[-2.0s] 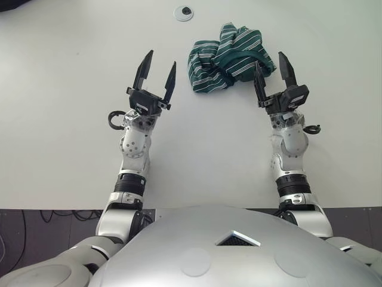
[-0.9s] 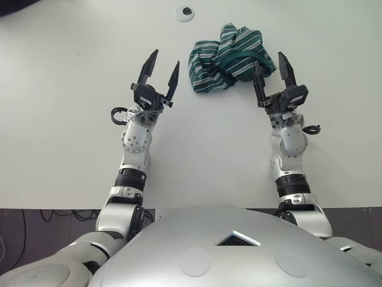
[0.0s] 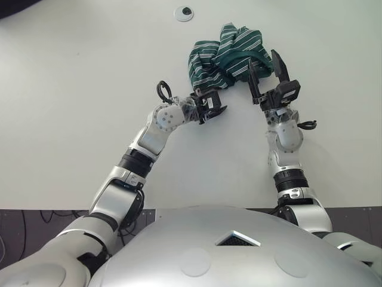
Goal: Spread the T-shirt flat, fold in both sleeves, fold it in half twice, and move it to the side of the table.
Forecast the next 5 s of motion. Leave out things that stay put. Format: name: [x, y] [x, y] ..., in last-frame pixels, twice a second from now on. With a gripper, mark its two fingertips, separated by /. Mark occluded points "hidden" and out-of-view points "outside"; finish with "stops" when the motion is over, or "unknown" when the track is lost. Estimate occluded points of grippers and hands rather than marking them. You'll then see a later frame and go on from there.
green striped T-shirt: [230, 59] [230, 59] [230, 59] [226, 73] [201, 100] [202, 102] [202, 86] [199, 44] [197, 3] [214, 37] [209, 128]
left gripper: [218, 87]/[227, 106] [210, 81]/[215, 93] [209, 83]/[210, 85] [192, 91]/[194, 96] [156, 92]/[159, 99] [161, 99]/[163, 105] [164, 103]/[165, 109] outside outside outside [156, 185]/[155, 189]
right gripper: [272, 50]/[249, 59] [264, 48]/[242, 57] [263, 48]/[240, 58] [340, 8]/[305, 22] [249, 118]/[241, 139] [236, 110]/[230, 124] [228, 105]/[224, 115] outside outside outside [258, 191]/[258, 196]

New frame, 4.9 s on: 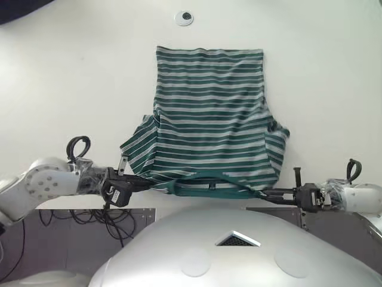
green striped T-shirt: [209, 127] [211, 132] [212, 132] [199, 130] [194, 128] [189, 127] [186, 126] [186, 126] [186, 126] [182, 126] [184, 124]
left gripper: [154, 182]/[153, 185] [164, 199]/[162, 204] [164, 121]/[176, 139] [145, 90]/[152, 103] [132, 112]/[138, 123] [118, 135]/[124, 143] [105, 155]/[112, 158] [98, 153]/[106, 157] [103, 157]/[105, 159] [97, 152]/[99, 154] [140, 134]/[141, 137]
right gripper: [259, 191]/[259, 196] [255, 190]/[255, 196] [282, 155]/[279, 170] [281, 121]/[274, 133] [278, 125]/[272, 136] [276, 128]/[271, 139] [276, 128]/[270, 139] [275, 129]/[270, 141] [275, 129]/[270, 141] [273, 126]/[267, 137] [280, 122]/[273, 132]

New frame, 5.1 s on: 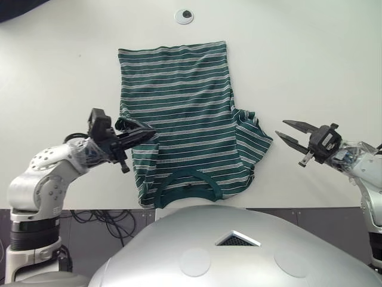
left gripper: [155, 129]/[156, 132] [169, 135]/[171, 138] [162, 124]/[169, 135] [137, 135]/[145, 148] [136, 178]/[136, 188] [151, 186]/[150, 191] [143, 179]/[142, 189] [139, 179]/[138, 191] [147, 190]/[146, 198] [155, 201]/[154, 205] [154, 187]/[153, 190]
right gripper: [282, 121]/[275, 131] [282, 139]/[274, 147] [266, 139]/[263, 143] [261, 138]/[259, 141] [220, 135]/[218, 138] [238, 120]/[234, 126] [255, 136]/[250, 153] [256, 158]/[252, 176] [245, 168]/[243, 181] [235, 179]/[235, 186] [239, 172]/[240, 177]

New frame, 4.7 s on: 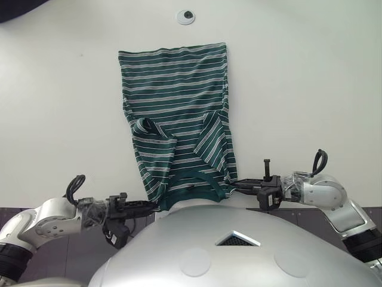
green striped T-shirt: [178, 123] [184, 124] [188, 122] [187, 114] [187, 106] [187, 103] [189, 105] [191, 108] [190, 125] [189, 143] [188, 154]
left gripper: [158, 205]/[157, 208] [151, 175]/[150, 178] [147, 148]/[147, 152] [155, 141]/[154, 145] [162, 133]/[161, 138] [165, 130]/[164, 138] [158, 136]/[159, 148] [152, 142]/[154, 157] [152, 159]/[154, 172] [152, 177]/[153, 186] [151, 178]/[151, 184]
right gripper: [230, 183]/[232, 188] [245, 165]/[246, 170] [254, 147]/[254, 152] [243, 128]/[242, 135] [231, 109]/[229, 118] [229, 103]/[226, 116] [242, 118]/[239, 134] [255, 132]/[251, 153] [252, 147]/[250, 163] [249, 162]/[248, 173] [239, 157]/[240, 164]

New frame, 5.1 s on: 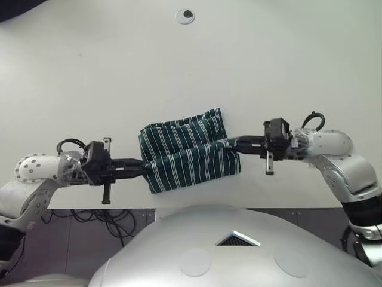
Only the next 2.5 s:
green striped T-shirt: [188, 151] [187, 144] [180, 131] [252, 78] [287, 52] [286, 51]
left gripper: [149, 164]/[149, 169] [133, 108]/[139, 117] [110, 31]/[125, 38] [100, 13]/[116, 16] [97, 20]/[115, 22] [100, 28]/[120, 31]
right gripper: [233, 141]/[233, 146] [223, 106]/[218, 118] [195, 108]/[191, 125] [272, 66]/[258, 76] [306, 29]/[281, 37] [300, 27]/[273, 35]

